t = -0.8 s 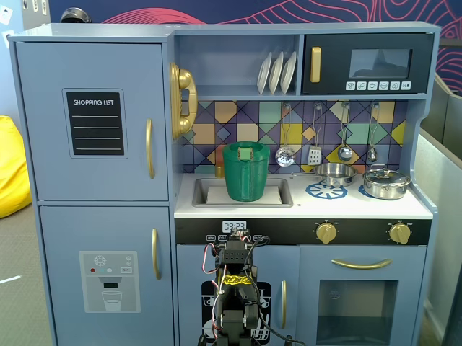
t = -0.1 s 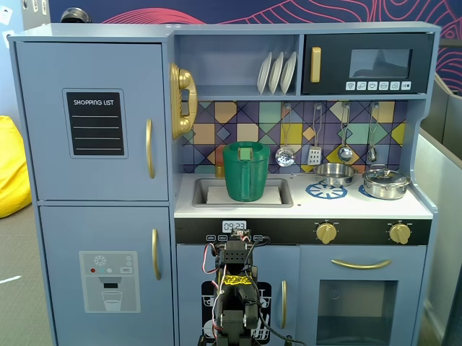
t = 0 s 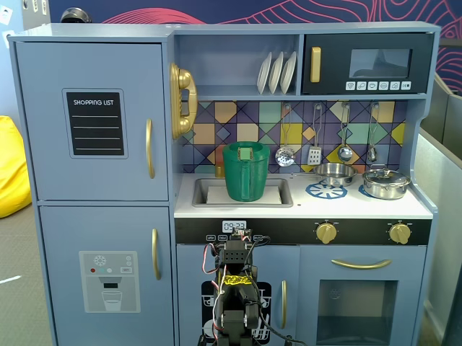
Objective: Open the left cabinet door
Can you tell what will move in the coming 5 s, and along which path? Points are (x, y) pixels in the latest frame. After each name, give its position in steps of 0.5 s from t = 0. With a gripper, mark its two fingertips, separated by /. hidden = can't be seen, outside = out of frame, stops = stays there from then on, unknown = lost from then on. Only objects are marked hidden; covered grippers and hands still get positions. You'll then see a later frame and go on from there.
blue cabinet door with shopping list: (95, 122) (95, 122) (95, 122) (94, 122) (94, 123) (92, 125) (88, 128) (81, 131) (75, 134) (70, 136) (69, 136)
gripper: (246, 305)/(245, 305) (222, 252)/(222, 252) (185, 181)/(180, 183) (166, 155)/(155, 158) (148, 152)/(138, 156) (119, 159)/(110, 166) (145, 154)/(135, 160) (185, 152)/(175, 156) (148, 162)/(140, 167) (125, 171)/(117, 177) (211, 198)/(206, 199)

